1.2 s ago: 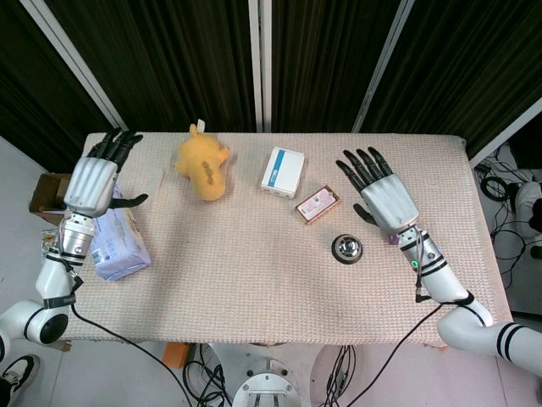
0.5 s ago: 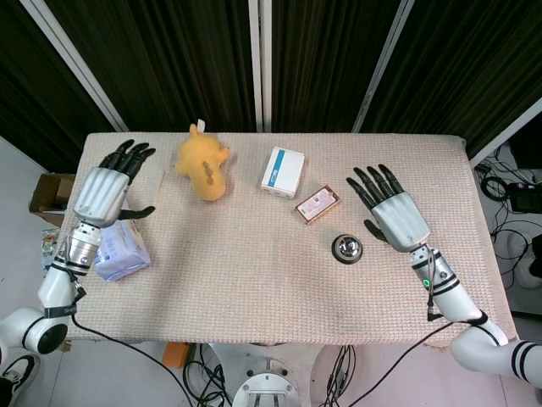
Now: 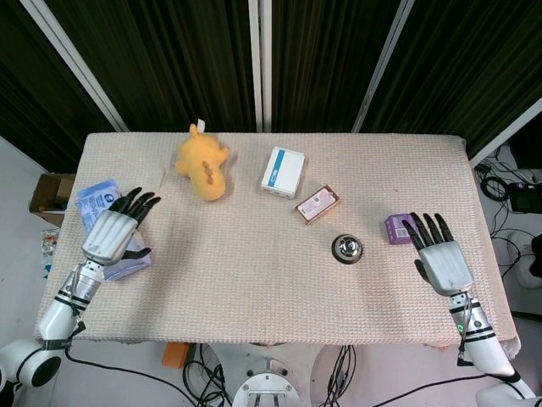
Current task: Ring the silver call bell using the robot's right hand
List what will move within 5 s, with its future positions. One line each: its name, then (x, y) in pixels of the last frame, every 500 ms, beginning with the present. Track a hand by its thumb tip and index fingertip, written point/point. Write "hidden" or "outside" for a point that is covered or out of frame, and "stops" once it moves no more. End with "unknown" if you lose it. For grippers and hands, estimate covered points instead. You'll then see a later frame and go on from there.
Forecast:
left robot hand: (151, 250)/(160, 198) (137, 266)/(143, 214) (133, 267)/(137, 215) (133, 267)/(137, 216) (134, 268)/(138, 217) (134, 268)/(138, 217) (135, 268)/(140, 217) stops
right robot hand: (416, 260)/(403, 220) (396, 268)/(383, 229) (374, 267)/(356, 233) (376, 274)/(353, 239) (377, 277)/(354, 242) (375, 278)/(353, 245) (372, 276)/(350, 244) (374, 276)/(354, 245) (374, 277)/(352, 242) stops

